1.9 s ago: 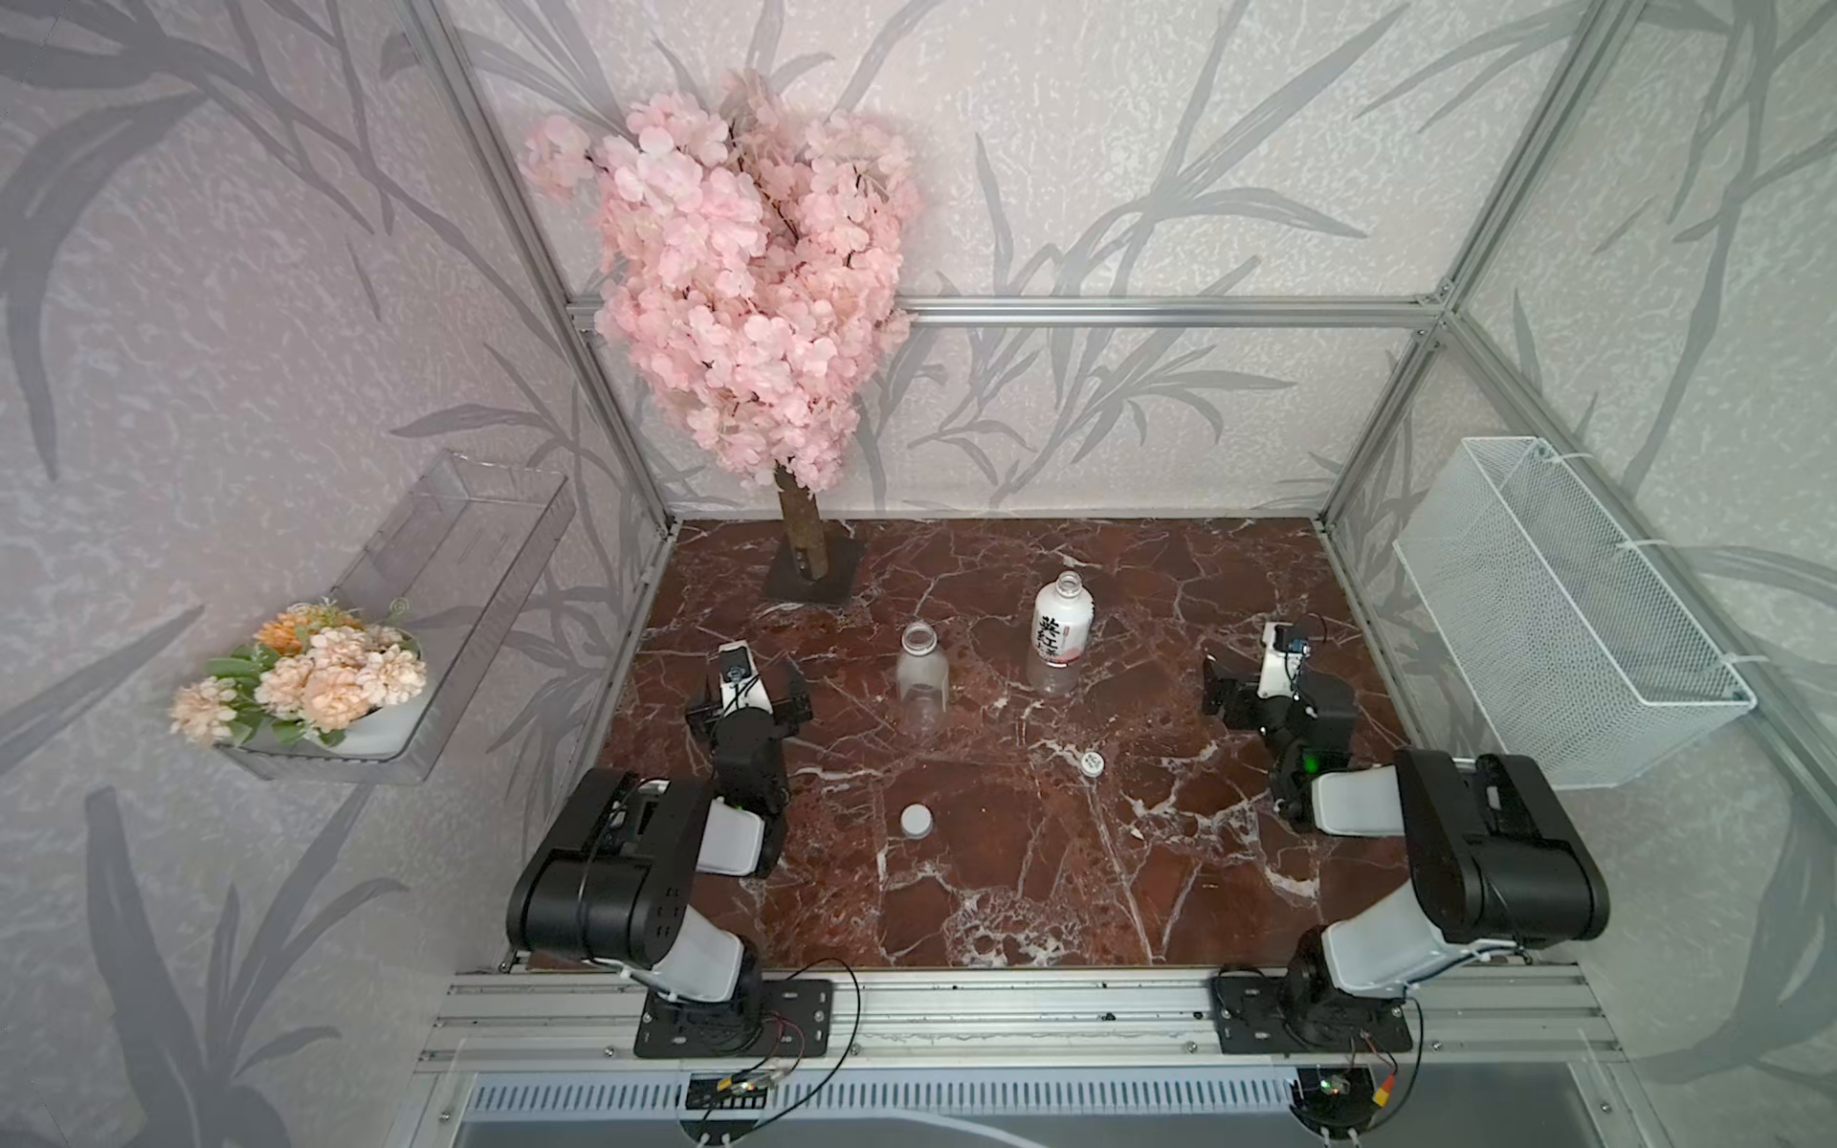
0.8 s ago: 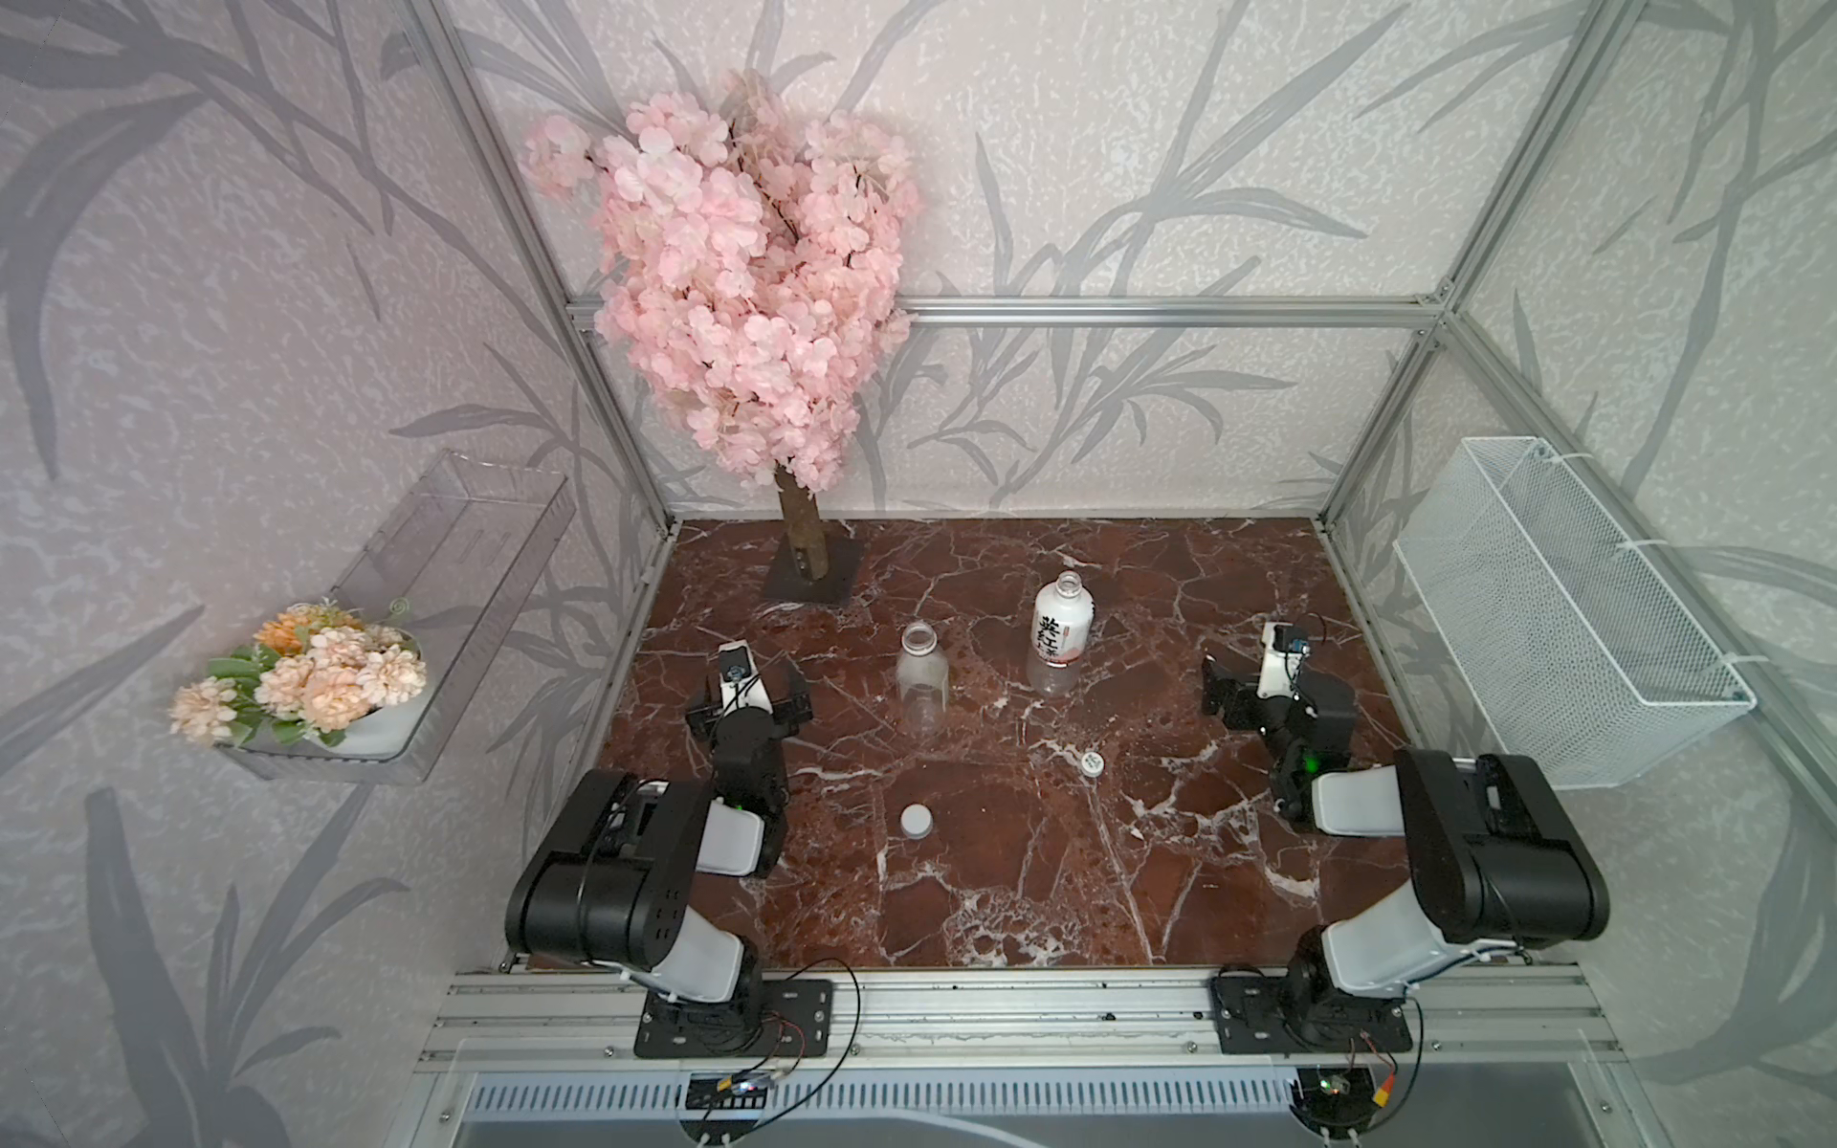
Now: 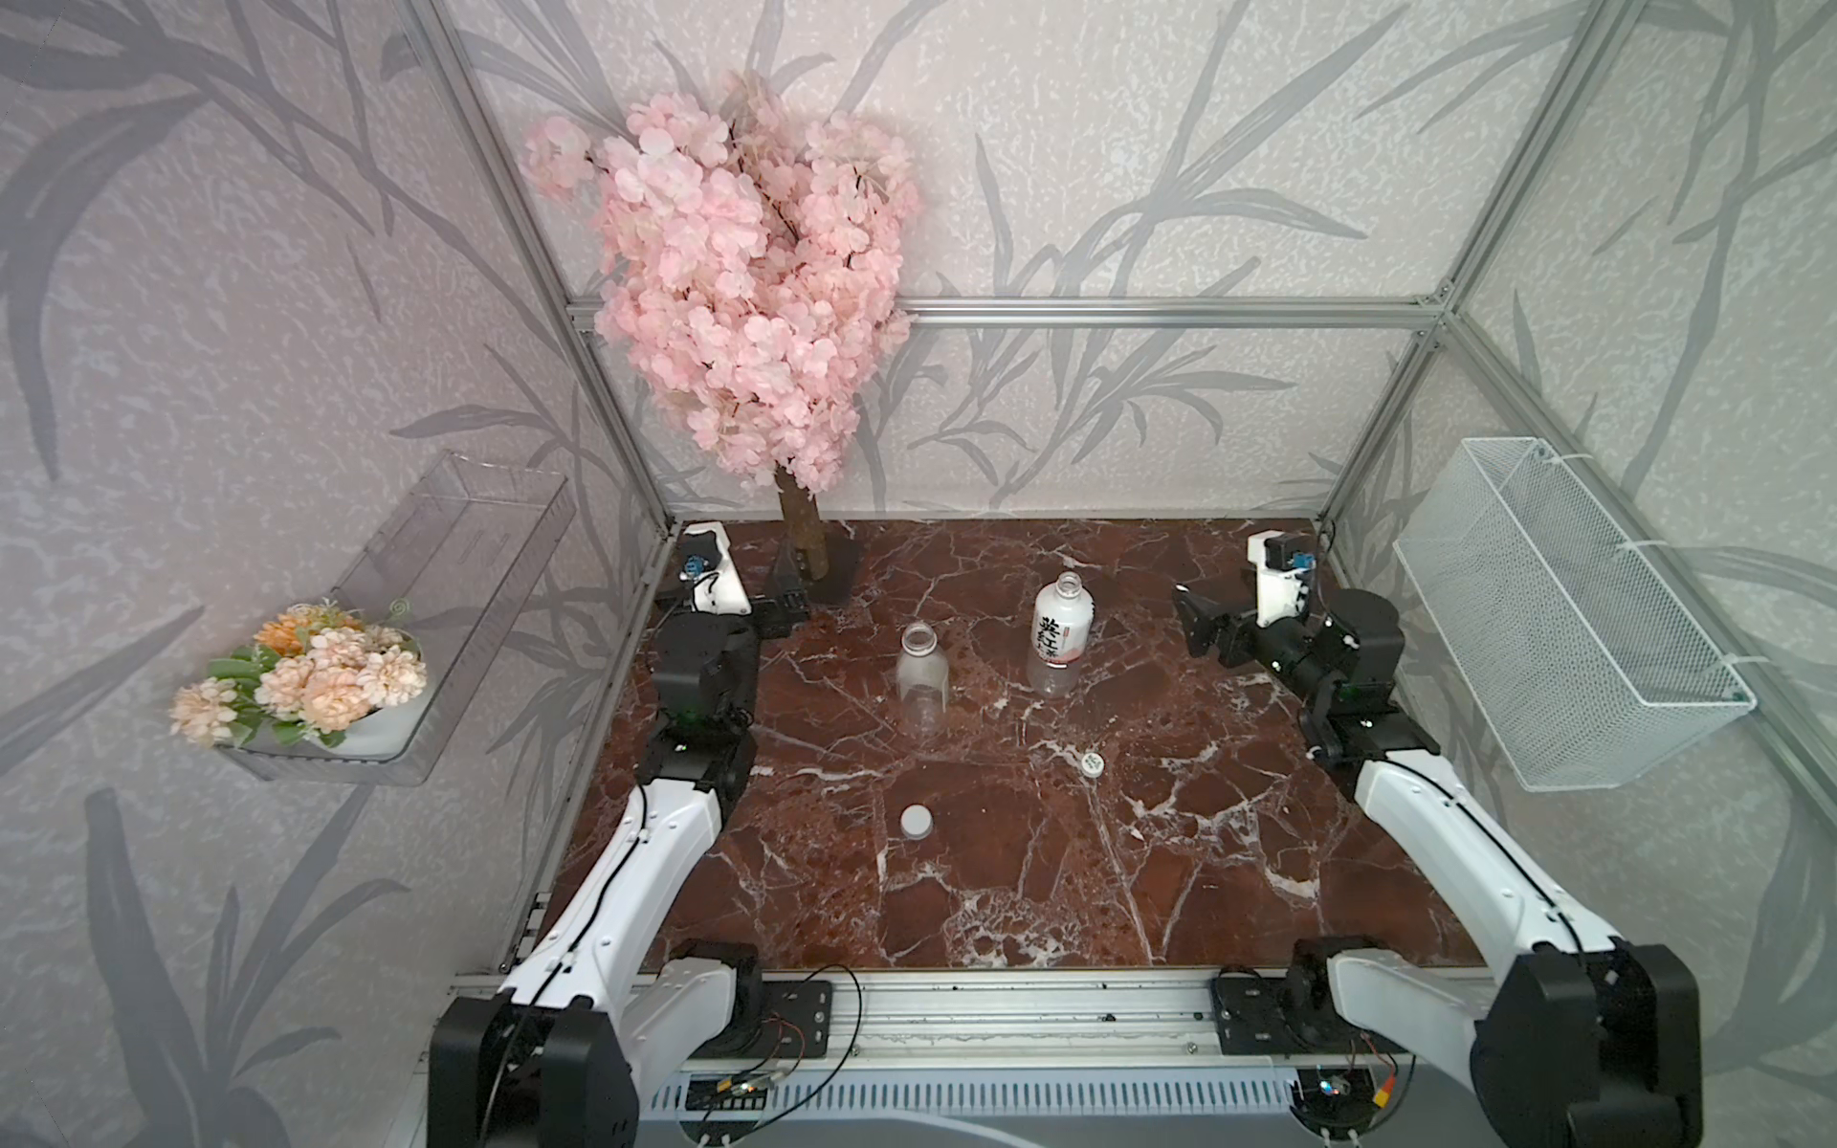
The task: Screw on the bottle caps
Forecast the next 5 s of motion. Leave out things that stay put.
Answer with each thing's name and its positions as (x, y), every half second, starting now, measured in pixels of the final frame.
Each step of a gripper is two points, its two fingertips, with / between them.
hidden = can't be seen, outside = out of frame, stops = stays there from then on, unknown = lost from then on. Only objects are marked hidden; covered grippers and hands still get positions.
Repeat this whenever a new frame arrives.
robot's left gripper: (697, 556)/(782, 545) (741, 571)/(823, 574) (752, 581)/(832, 587) (753, 582)/(833, 589) (756, 584)/(836, 591) (761, 585)/(839, 593) (781, 586)/(856, 601) (926, 561)/(982, 622) (1025, 587)/(1067, 660) (1051, 589)/(1089, 664) (1059, 580)/(1098, 656)
robot's right gripper: (1174, 593)/(1239, 573) (1072, 620)/(1123, 584) (1048, 620)/(1100, 586) (1040, 624)/(1091, 591) (1031, 618)/(1082, 586) (1034, 620)/(1074, 595) (1044, 616)/(1081, 593) (1082, 570)/(1111, 547) (1084, 589)/(1099, 563) (1079, 595)/(1084, 571) (1072, 606)/(1076, 582)

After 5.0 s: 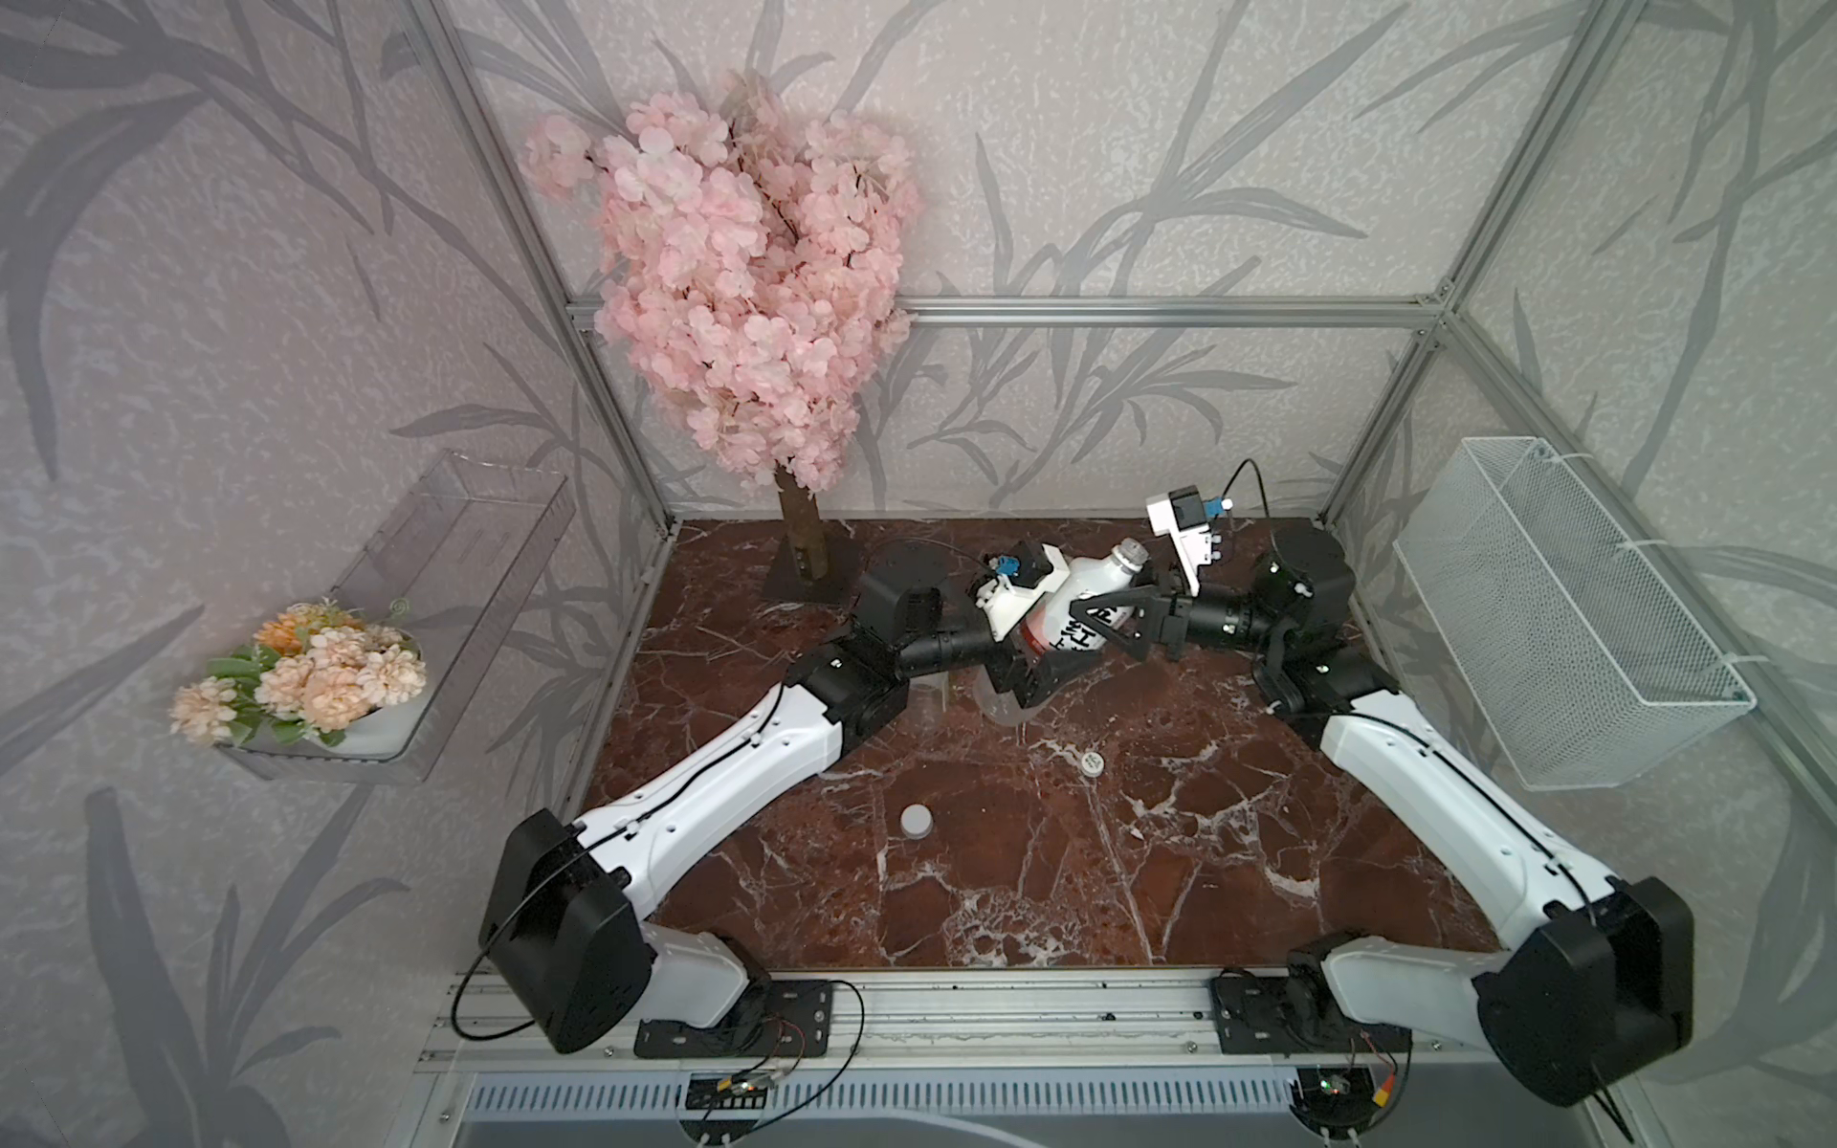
white-labelled plastic bottle: (1065, 626) (1059, 632) (1059, 637) (1059, 637) (1059, 635) (1050, 636) (1037, 639) (1010, 620) (967, 589) (932, 600) (923, 607)
robot's left gripper: (1060, 581)/(1099, 657) (1060, 585)/(1098, 660) (1050, 603)/(1089, 675) (1050, 602)/(1090, 673) (1058, 614)/(1088, 669) (1057, 618)/(1086, 667) (1037, 630)/(1066, 676) (998, 608)/(1036, 653) (943, 564)/(996, 611) (905, 582)/(964, 622) (896, 593)/(956, 631)
robot's right gripper: (1071, 607)/(1076, 583) (1064, 615)/(1069, 590) (1062, 615)/(1069, 590) (1063, 615)/(1069, 589) (1063, 614)/(1068, 589) (1062, 615)/(1070, 588) (1104, 595)/(1118, 565) (1188, 602)/(1231, 596) (1121, 746)/(1172, 729) (1096, 775)/(1142, 754) (1076, 770)/(1118, 751)

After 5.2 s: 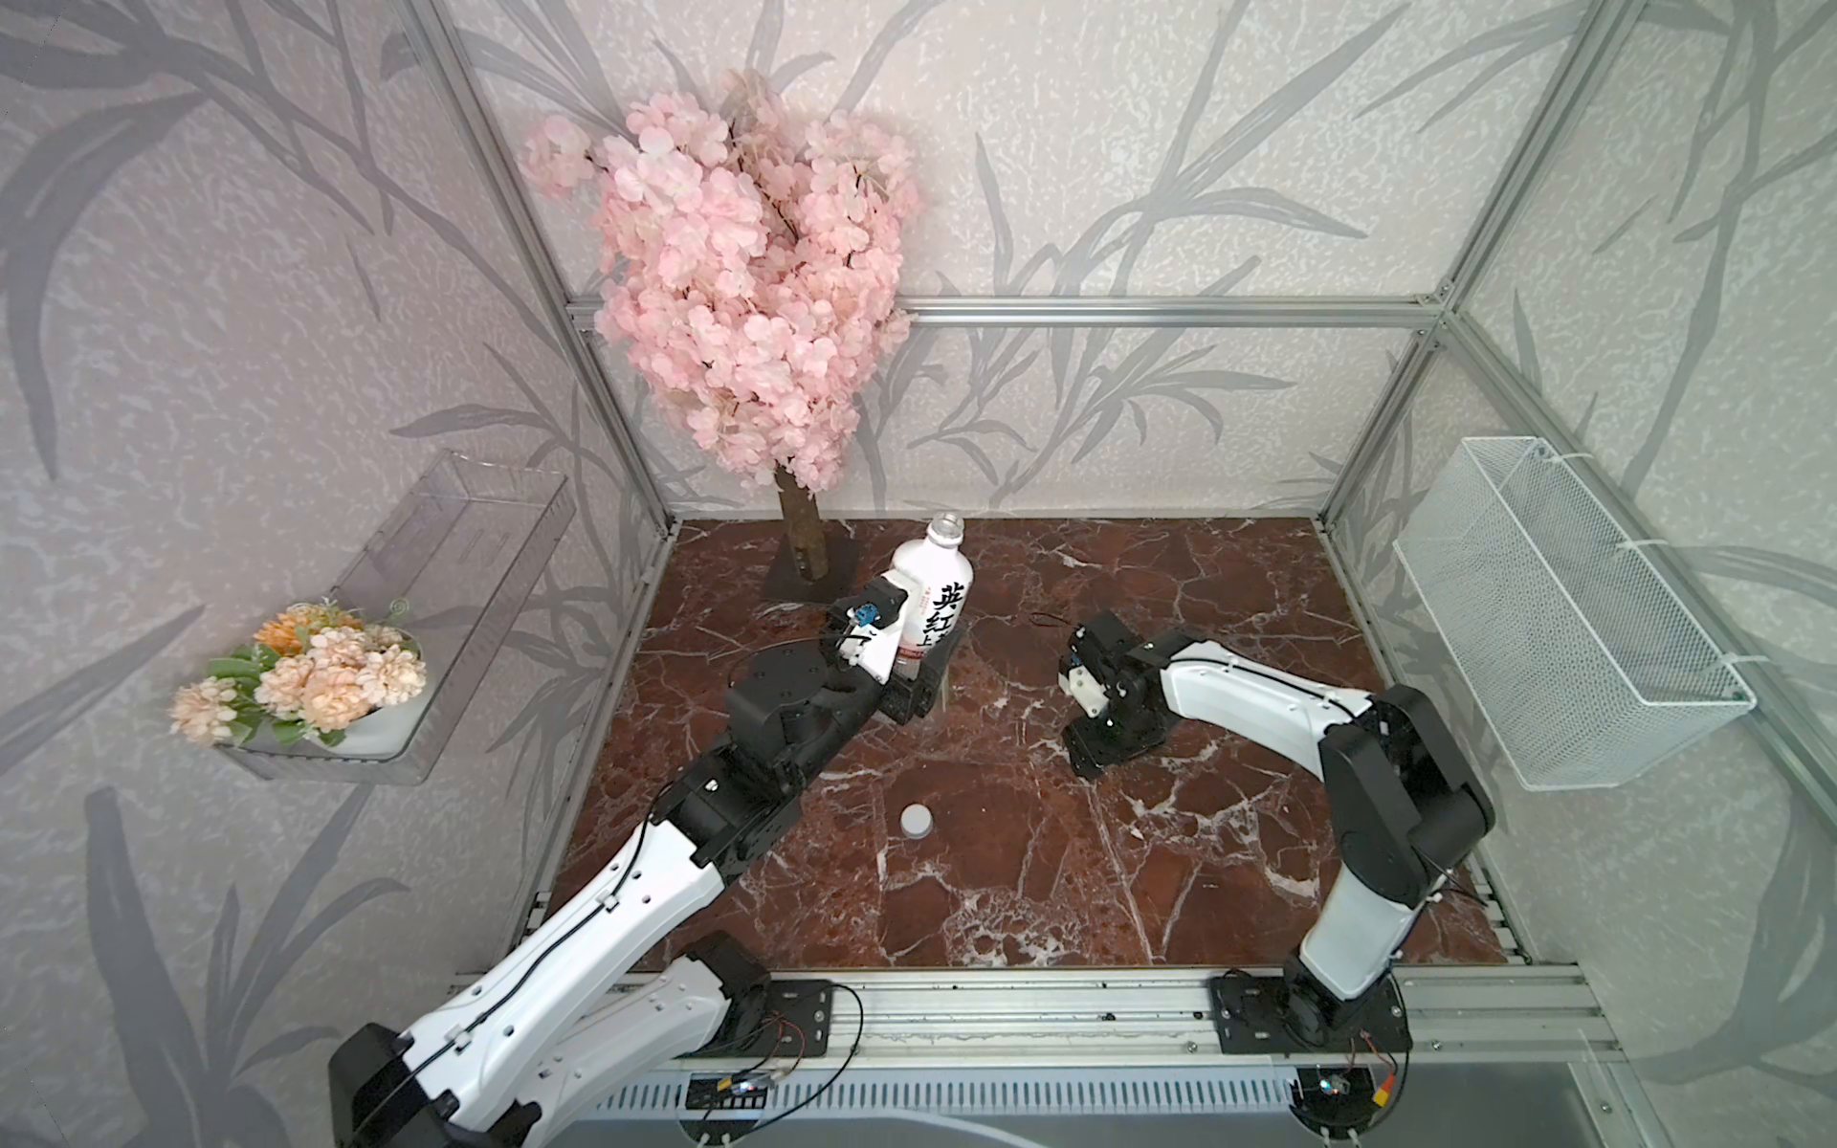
white-labelled plastic bottle: (921, 608) (921, 608) (918, 606) (918, 606) (917, 606) (919, 609) (926, 618) (934, 627) (960, 661) (989, 702) (1013, 735)
robot's left gripper: (895, 592)/(955, 629) (894, 591)/(954, 629) (891, 590)/(952, 627) (890, 590)/(950, 627) (889, 590)/(949, 627) (889, 590)/(949, 627) (889, 590)/(949, 627) (907, 607)/(963, 647) (952, 636)/(995, 688) (995, 682)/(1022, 746) (1006, 705)/(1021, 774)
robot's right gripper: (1075, 772)/(1116, 754) (1075, 773)/(1112, 757) (1076, 776)/(1109, 762) (1075, 771)/(1103, 759) (1077, 770)/(1102, 759) (1081, 769)/(1099, 761) (1079, 758)/(1097, 751) (1110, 686)/(1128, 681) (1136, 648)/(1149, 641) (1132, 654)/(1139, 640) (1115, 714)/(1119, 694)

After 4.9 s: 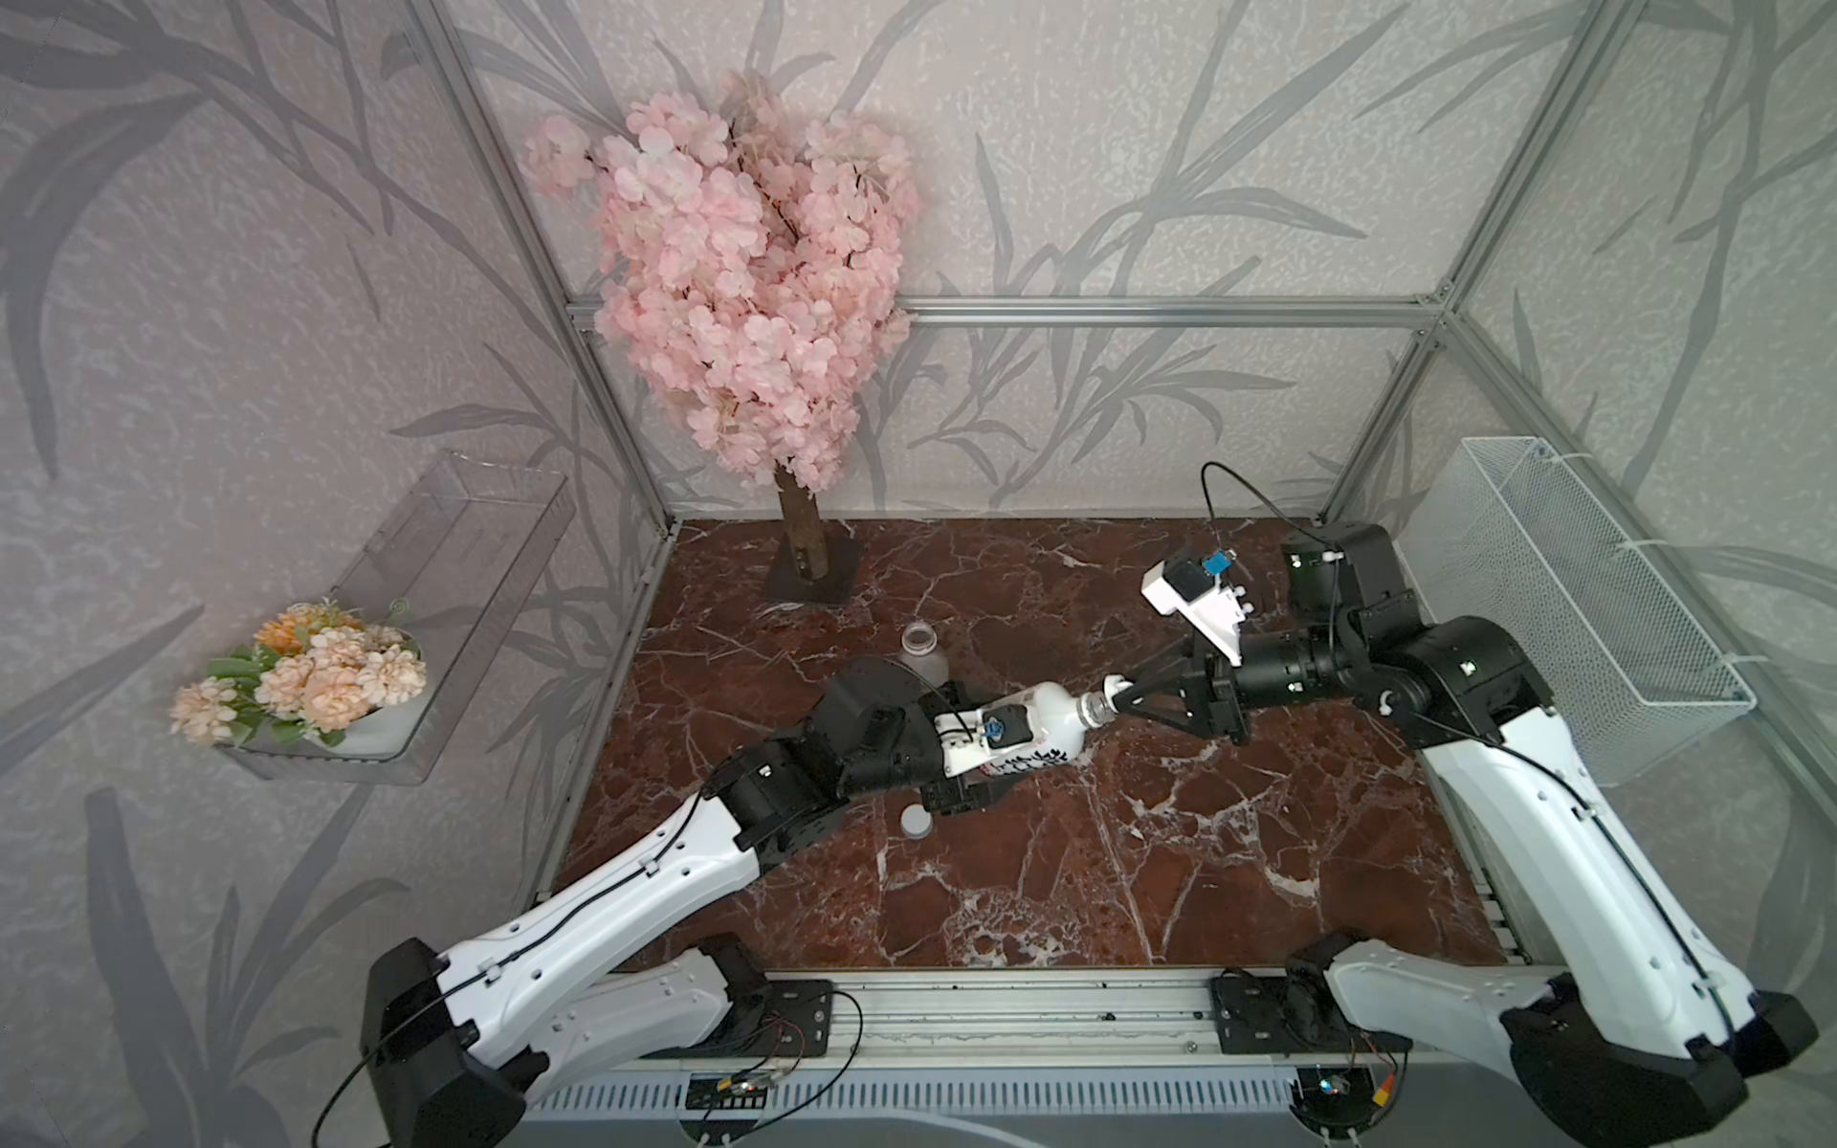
small white bottle cap: (1117, 692) (1125, 709) (1117, 715) (1111, 717) (1107, 715) (1103, 712) (1099, 709) (1094, 712) stops
robot's right gripper: (1117, 702)/(1120, 683) (1125, 722)/(1131, 701) (1117, 727)/(1122, 706) (1110, 729)/(1114, 708) (1105, 731)/(1109, 711) (1105, 741)/(1110, 721) (1096, 720)/(1101, 701) stops

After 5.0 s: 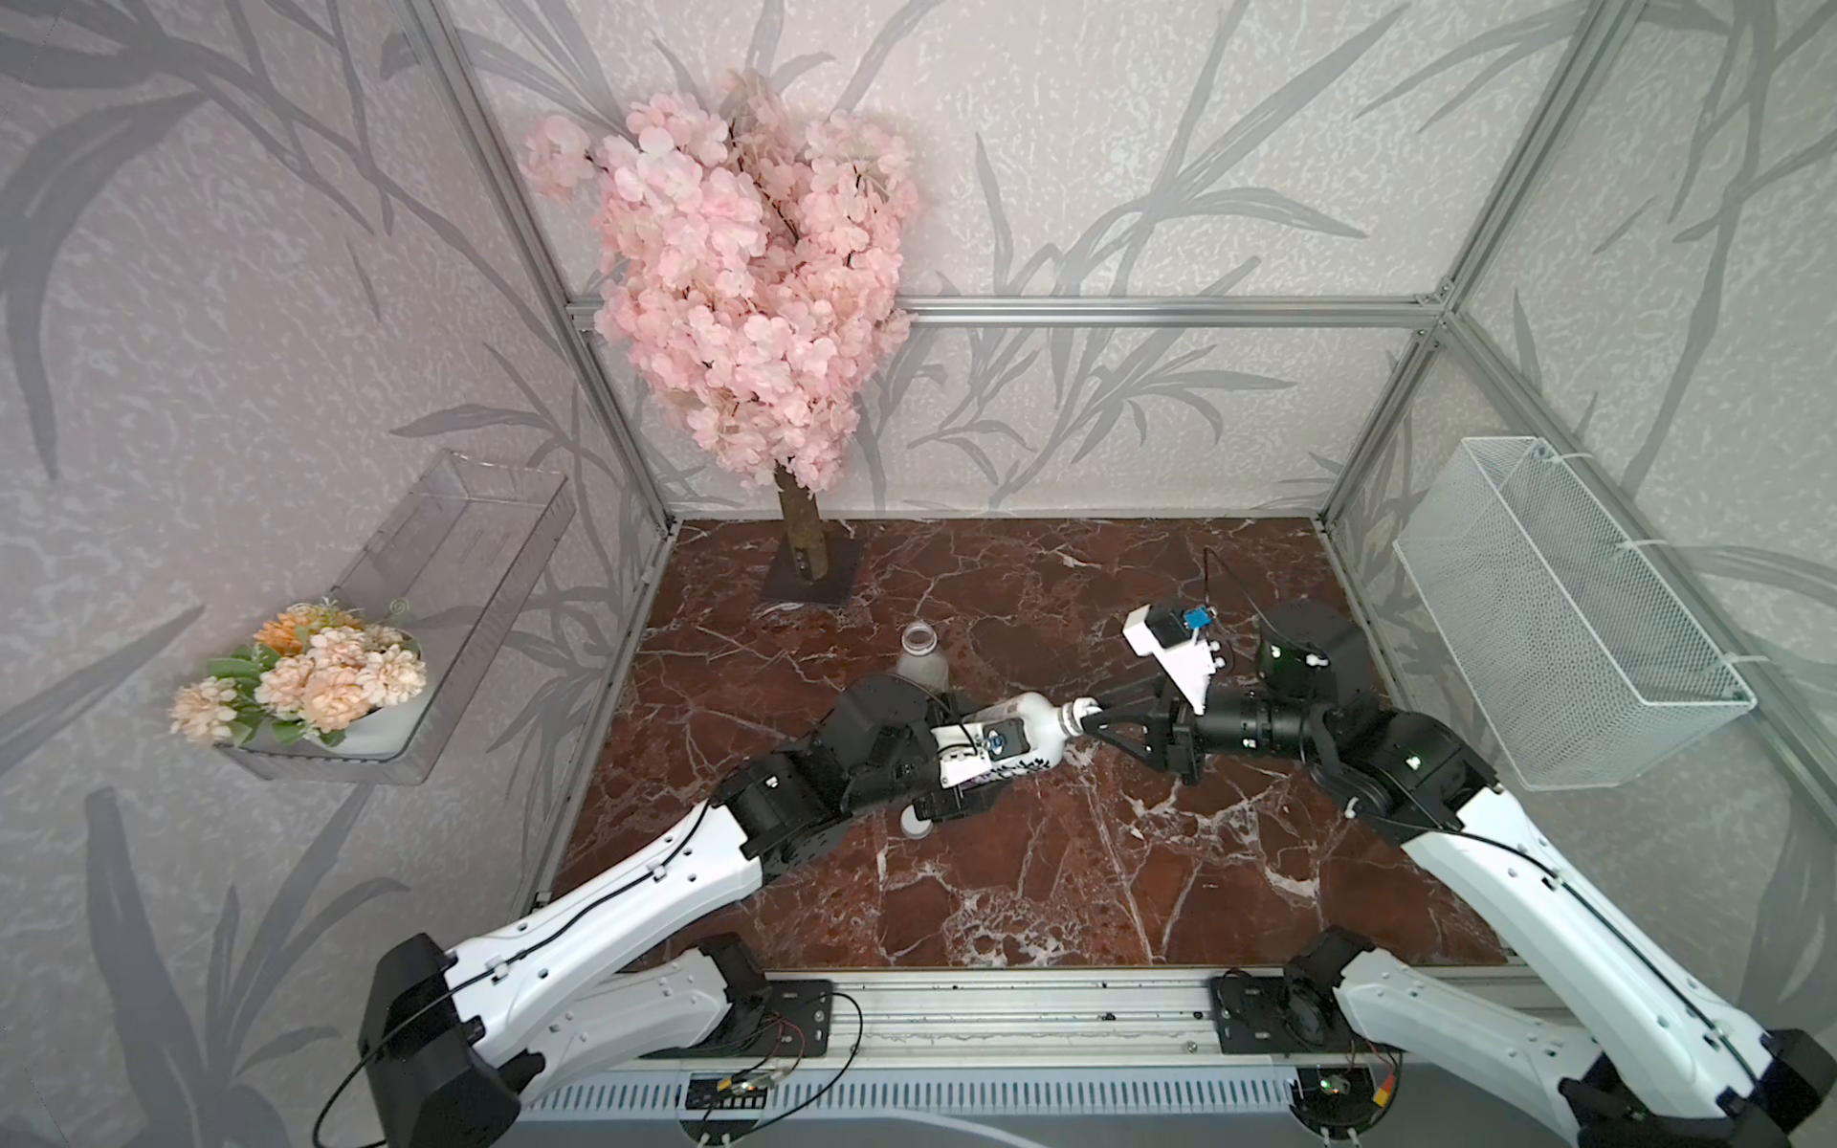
white-labelled plastic bottle: (990, 740) (987, 738) (984, 738) (984, 738) (987, 738) (993, 729) (984, 712) (974, 695) (973, 685) stops
small white bottle cap: (1085, 715) (1079, 708) (1077, 706) (1082, 706) (1085, 712) (1094, 703) (1080, 694) (1067, 684) (1066, 680) (1075, 688) (1098, 725)
robot's left gripper: (992, 714)/(1009, 780) (987, 711)/(1006, 777) (984, 709)/(1003, 775) (985, 710)/(1004, 776) (986, 709)/(1004, 775) (991, 702)/(1010, 768) (986, 703)/(1005, 768) (973, 677)/(991, 739) (969, 635)/(992, 691) (974, 637)/(1001, 694) (959, 624)/(998, 682)
robot's right gripper: (1083, 725)/(1090, 706) (1074, 717)/(1082, 700) (1077, 717)/(1083, 701) (1080, 716)/(1084, 702) (1083, 720)/(1090, 704) (1090, 714)/(1096, 698) (1081, 713)/(1087, 699) (1066, 700)/(1075, 693) (1046, 683)/(1049, 680) (1084, 669)/(1088, 667) (1123, 696)/(1138, 697)

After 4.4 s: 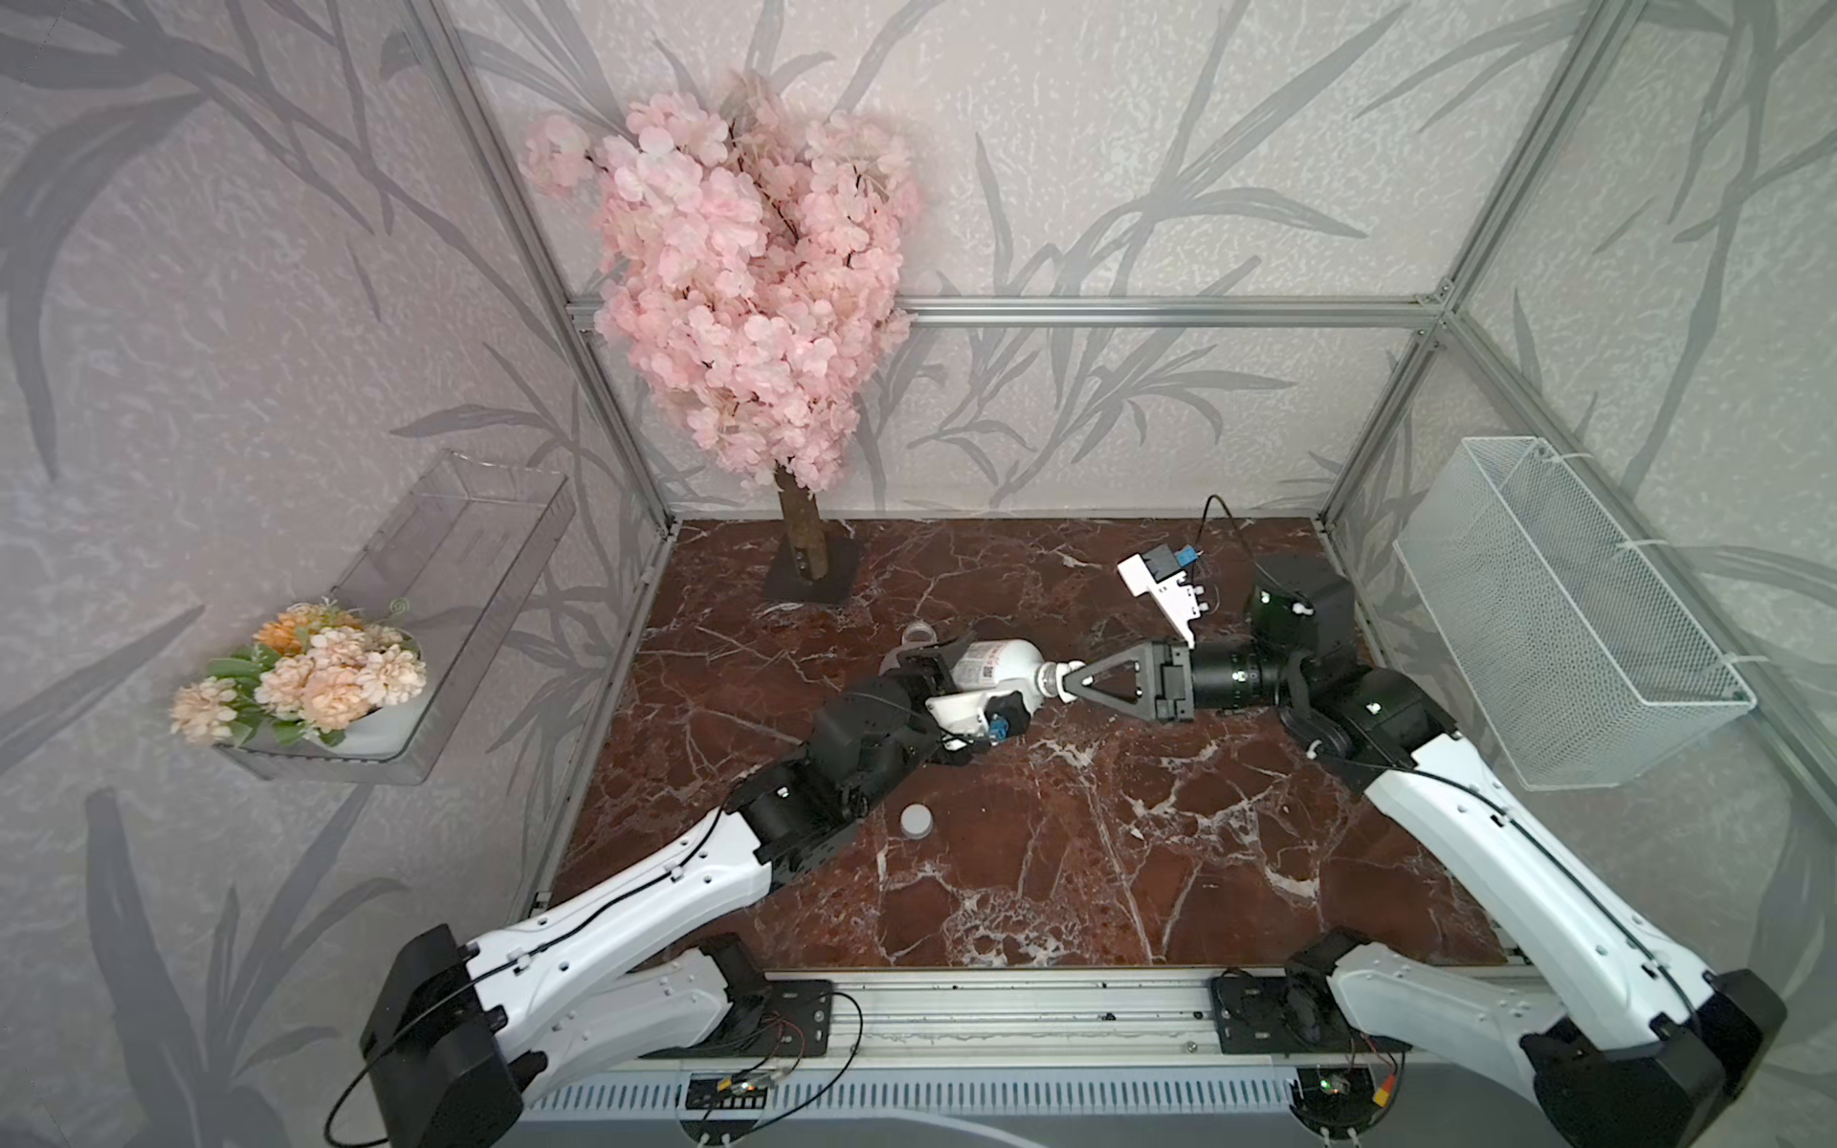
small white bottle cap: (1071, 680) (1094, 718) (1117, 755) (1131, 778) hidden hidden hidden hidden hidden hidden hidden
robot's right gripper: (1067, 681)/(1070, 678) (1123, 677)/(1135, 678) (1125, 752)/(1144, 752) (1120, 771)/(1139, 770) (1114, 776)/(1145, 773) (1108, 783)/(1138, 778) stops

